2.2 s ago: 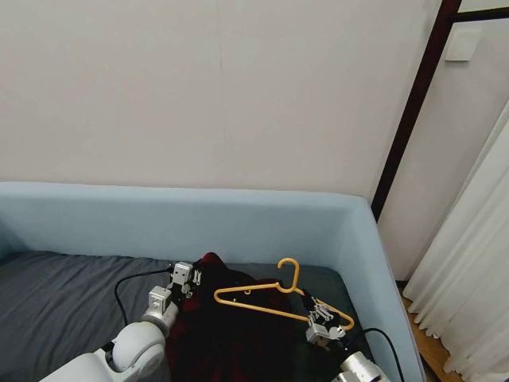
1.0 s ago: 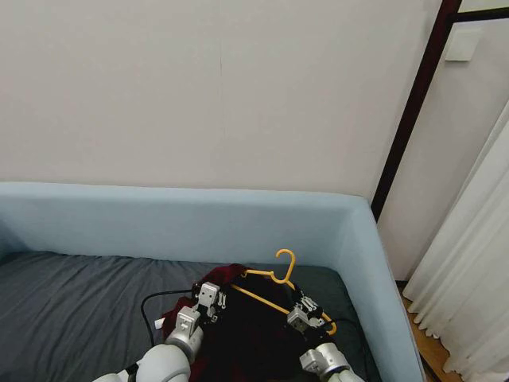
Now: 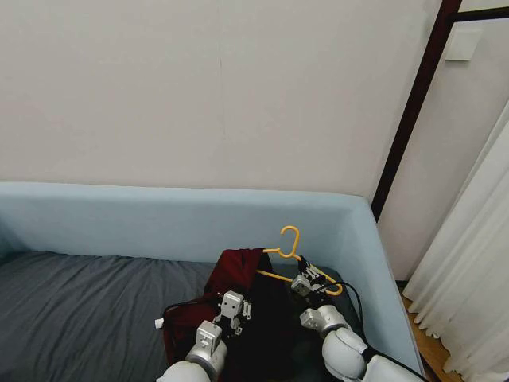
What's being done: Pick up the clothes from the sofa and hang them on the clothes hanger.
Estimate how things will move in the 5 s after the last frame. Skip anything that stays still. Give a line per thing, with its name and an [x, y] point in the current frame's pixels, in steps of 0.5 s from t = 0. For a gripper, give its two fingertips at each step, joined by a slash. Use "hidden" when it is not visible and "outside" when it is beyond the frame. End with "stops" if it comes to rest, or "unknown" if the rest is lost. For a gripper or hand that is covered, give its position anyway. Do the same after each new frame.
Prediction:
yellow plastic hanger: [284, 262] [272, 263] [267, 254] [264, 251] [260, 248] [261, 247] [264, 246] [265, 246] [262, 245] [260, 248] [258, 250]
robot's left gripper: [249, 287]/[249, 287] [252, 280]/[252, 280] [245, 286]/[245, 286] [238, 288]/[251, 293] [215, 270]/[244, 290] [204, 209]/[226, 236] [233, 205]/[243, 232] [235, 213]/[239, 240] [241, 229]/[238, 256] [242, 242]/[240, 260] [242, 256]/[242, 259]
robot's right gripper: [300, 258]/[299, 259] [289, 258]/[288, 259] [285, 250]/[284, 251] [282, 240]/[281, 241] [280, 242]/[279, 243] [284, 240]/[283, 241] [288, 242]/[287, 243] [288, 242]/[287, 243] [286, 239]/[285, 240] [285, 242]/[284, 243] [280, 244]/[279, 245]

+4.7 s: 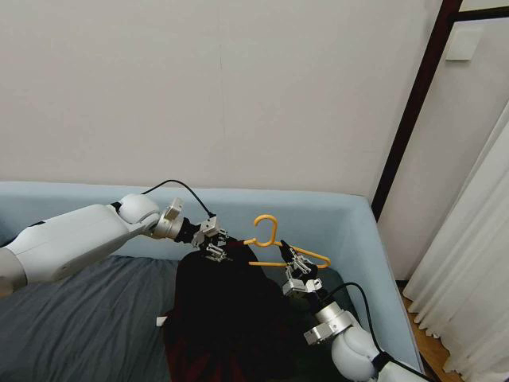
yellow plastic hanger: [259, 249] [257, 250] [252, 240] [257, 221] [259, 210] [260, 204] [264, 206] [260, 209] [249, 219] [241, 240] [234, 260]
dark red and black shirt: [230, 317] [230, 319] [229, 317] [230, 310] [231, 305] [232, 302] [233, 302] [232, 304] [231, 308] [231, 314] [231, 317]
robot's left gripper: [242, 248]/[241, 259] [239, 256]/[239, 257] [237, 248]/[237, 248] [243, 229]/[243, 230] [241, 219]/[242, 219] [243, 217]/[243, 218] [246, 219]/[246, 220] [244, 221]/[244, 222] [235, 223]/[235, 224] [221, 247]/[220, 248] [208, 262]/[208, 262]
robot's right gripper: [283, 244]/[282, 245] [279, 244]/[278, 245] [284, 247]/[280, 251] [296, 290]/[275, 307] [287, 303]/[262, 315] [279, 298]/[255, 305] [275, 293]/[258, 298] [264, 300]/[261, 301] [271, 298]/[271, 298] [295, 279]/[295, 279] [299, 265]/[298, 265]

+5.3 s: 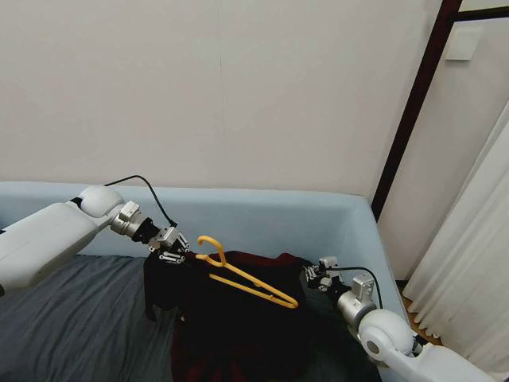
yellow plastic hanger: [227, 272] [224, 258] [223, 245] [229, 235] [241, 203] [248, 177] [254, 155] [258, 139] [256, 144] [255, 151] [260, 165]
dark red and black shirt: [231, 318] [231, 313] [231, 308] [233, 303] [235, 281] [240, 257] [245, 234] [249, 217] [247, 221] [247, 226] [254, 235]
robot's left gripper: [202, 265]/[202, 266] [201, 244]/[201, 244] [200, 245]/[200, 246] [215, 239]/[215, 239] [225, 205]/[225, 205] [224, 170]/[224, 171] [231, 147]/[230, 148] [243, 140]/[243, 141] [240, 152]/[240, 152] [232, 157]/[232, 157] [239, 168]/[239, 169]
robot's right gripper: [300, 259]/[300, 259] [298, 253]/[298, 253] [294, 243]/[294, 243] [284, 244]/[284, 244] [278, 233]/[278, 233] [277, 223]/[277, 223] [285, 200]/[285, 200] [291, 199]/[291, 199] [297, 212]/[293, 216] [314, 197]/[291, 206] [310, 193]/[287, 196]

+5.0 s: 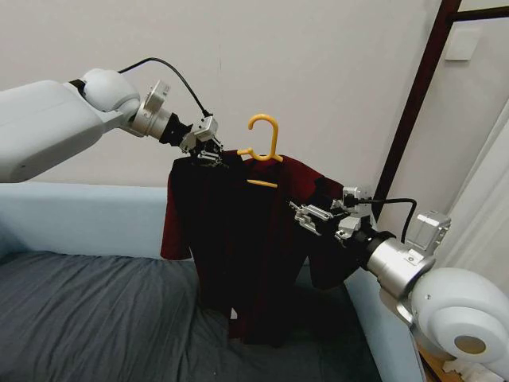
yellow plastic hanger: [260, 165] [259, 172] [259, 176] [262, 182] [282, 181] [293, 178] [293, 181] [291, 185] [288, 189] [300, 200] [309, 211]
dark red and black shirt: [254, 235] [250, 241] [255, 243] [254, 247] [276, 254] [285, 257] [286, 259] [289, 261] [293, 264] [304, 272] [310, 280]
robot's left gripper: [239, 168]/[239, 169] [238, 173]/[238, 174] [238, 177]/[238, 178] [238, 180]/[237, 181] [266, 181]/[266, 182] [272, 180]/[272, 181] [272, 177]/[272, 177] [246, 180]/[246, 180] [262, 184]/[262, 185] [278, 198]/[277, 199] [284, 208]/[284, 209]
robot's right gripper: [310, 193]/[287, 196] [305, 193]/[299, 194] [307, 195]/[306, 195] [331, 184]/[331, 184] [335, 186]/[335, 187] [323, 198]/[323, 198] [300, 214]/[290, 225] [333, 186]/[305, 208] [366, 184]/[342, 214] [369, 203]/[347, 234] [358, 217]/[340, 238]

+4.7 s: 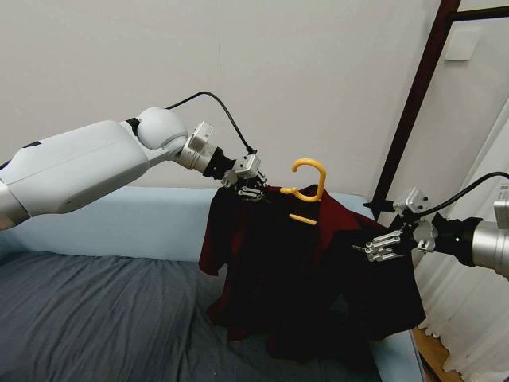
yellow plastic hanger: [305, 205] [311, 216] [312, 215] [315, 215] [326, 211] [333, 201] [328, 182] [322, 177] [317, 179] stops
dark red and black shirt: [309, 277] [310, 282] [311, 281] [312, 280] [317, 275] [330, 271] [324, 254] [322, 253] stops
robot's left gripper: [283, 203]/[283, 204] [287, 212]/[287, 213] [285, 212]/[284, 213] [293, 197]/[292, 202] [284, 184]/[283, 210] [258, 160]/[276, 194] [214, 165]/[246, 177] [240, 173]/[271, 183] [255, 173]/[277, 179] [266, 173]/[271, 175] [271, 168]/[272, 168]
robot's right gripper: [365, 207]/[342, 236] [352, 223]/[340, 239] [342, 229]/[340, 232] [341, 228]/[339, 230] [352, 220]/[350, 221] [361, 204]/[359, 205] [352, 180]/[349, 181] [348, 177]/[345, 178] [342, 180]/[339, 181] stops

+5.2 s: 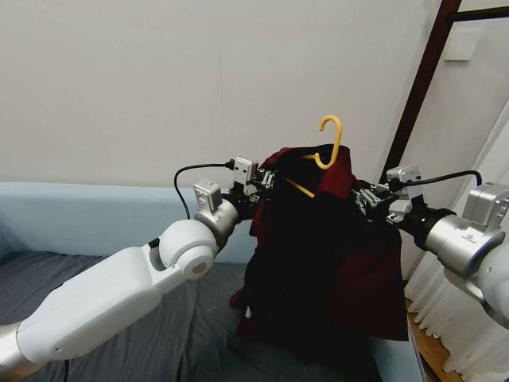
yellow plastic hanger: [321, 180] [320, 180] [319, 177] [322, 172] [325, 171] [344, 157] [391, 121] [432, 60] [486, 52] [470, 32] [487, 46]
dark red and black shirt: [322, 255] [324, 253] [324, 254] [324, 247] [326, 243] [337, 229] [363, 195] [405, 144] [439, 148] [433, 139] [439, 133]
robot's left gripper: [278, 163]/[278, 163] [287, 172]/[287, 173] [270, 177]/[287, 182] [257, 178]/[292, 189] [183, 233]/[218, 238] [156, 259]/[192, 260] stops
robot's right gripper: [347, 181]/[344, 182] [346, 180]/[343, 181] [345, 178]/[342, 179] [344, 176]/[342, 177] [351, 169]/[348, 170] [358, 163]/[355, 164] [411, 113]/[408, 113] [455, 47]/[452, 47] outside [492, 21]/[488, 23] outside

